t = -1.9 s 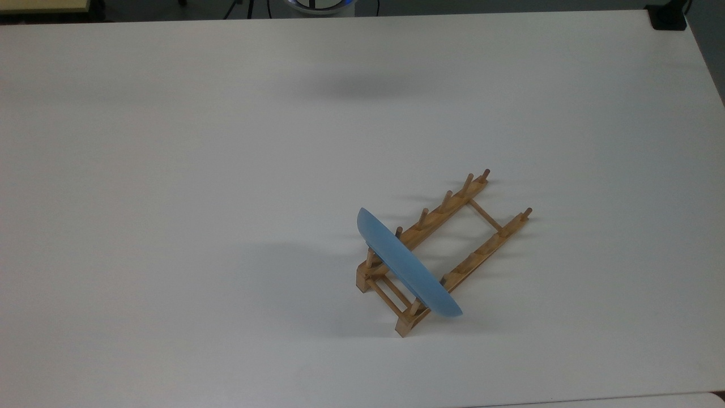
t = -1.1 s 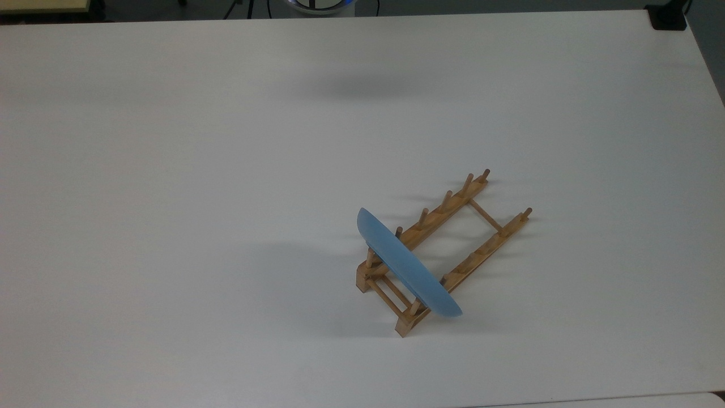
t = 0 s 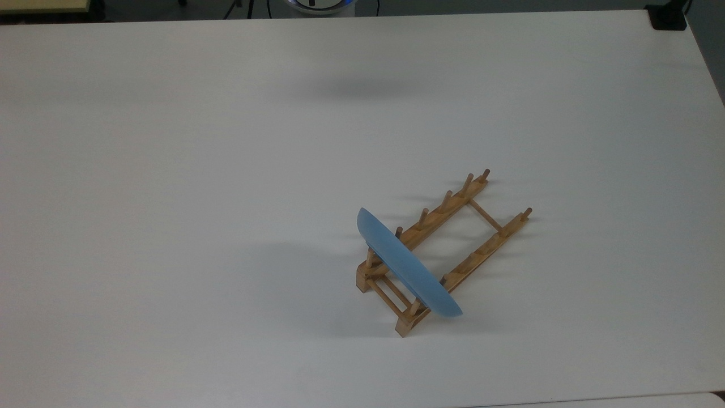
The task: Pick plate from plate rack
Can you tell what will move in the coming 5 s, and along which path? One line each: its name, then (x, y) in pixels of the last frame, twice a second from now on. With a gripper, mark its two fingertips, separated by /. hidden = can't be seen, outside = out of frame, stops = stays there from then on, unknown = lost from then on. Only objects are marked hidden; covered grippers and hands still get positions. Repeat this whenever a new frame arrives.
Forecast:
blue plate: (409, 263) (409, 263) (409, 263) (409, 263) (409, 263) (409, 263) (409, 263) (413, 265) (428, 283) (438, 286) (445, 270)
gripper: (244, 4)/(310, 5) (229, 27)/(303, 28) (262, 96)/(338, 109) (314, 157)/(381, 178) (325, 195)/(385, 222) (337, 213)/(396, 239) (347, 221)/(395, 242) (366, 231)/(386, 239) (373, 235)/(378, 237) (375, 233)/(378, 234) (374, 212)/(377, 213)

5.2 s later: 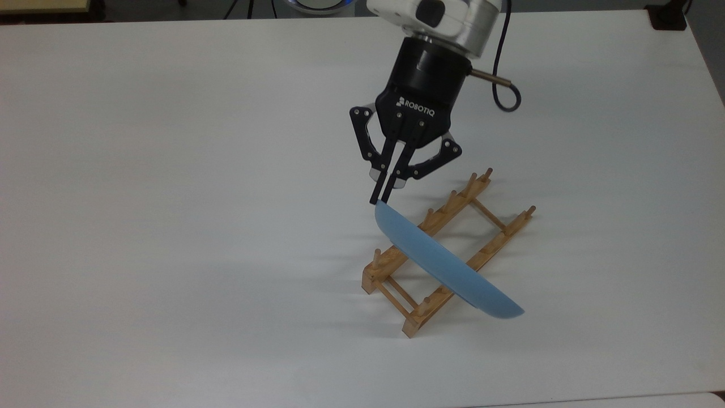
blue plate: (447, 262) (424, 205) (380, 108) (343, 69) (321, 84) (304, 115) (302, 126) stops
gripper: (373, 203)/(377, 205) (351, 159)/(355, 161) (307, 78)/(310, 78) (274, 64)/(277, 64) (260, 92)/(262, 91) (249, 127)/(251, 126) (246, 138)/(257, 135) (224, 138)/(269, 130) (225, 67)/(282, 67) outside (226, 17)/(291, 20)

